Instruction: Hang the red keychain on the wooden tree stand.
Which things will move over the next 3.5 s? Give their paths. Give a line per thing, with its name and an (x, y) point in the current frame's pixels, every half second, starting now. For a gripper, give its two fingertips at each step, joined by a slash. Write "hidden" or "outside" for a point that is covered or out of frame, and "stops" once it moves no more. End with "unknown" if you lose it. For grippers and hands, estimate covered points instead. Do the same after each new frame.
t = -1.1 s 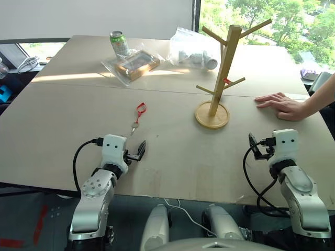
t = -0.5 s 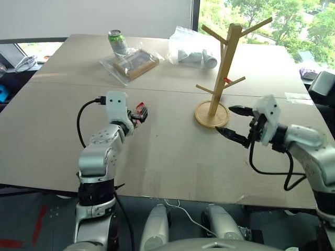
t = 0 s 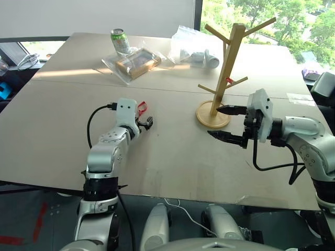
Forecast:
red keychain with key: (139, 118) (139, 117) (143, 115) (159, 107) (221, 79) (229, 88) (226, 88) (230, 86)
left gripper: (122, 116)/(151, 117) (132, 115)/(147, 116) (141, 112)/(144, 114) (153, 109)/(155, 111) (211, 79)/(214, 83) (219, 89)/(220, 92) (217, 88)/(219, 91) (220, 85)/(221, 88)
right gripper: (207, 131)/(216, 109) (207, 131)/(217, 109) (209, 132)/(220, 111) (220, 142)/(238, 125) (238, 121)/(266, 106) (240, 118)/(270, 102) stops

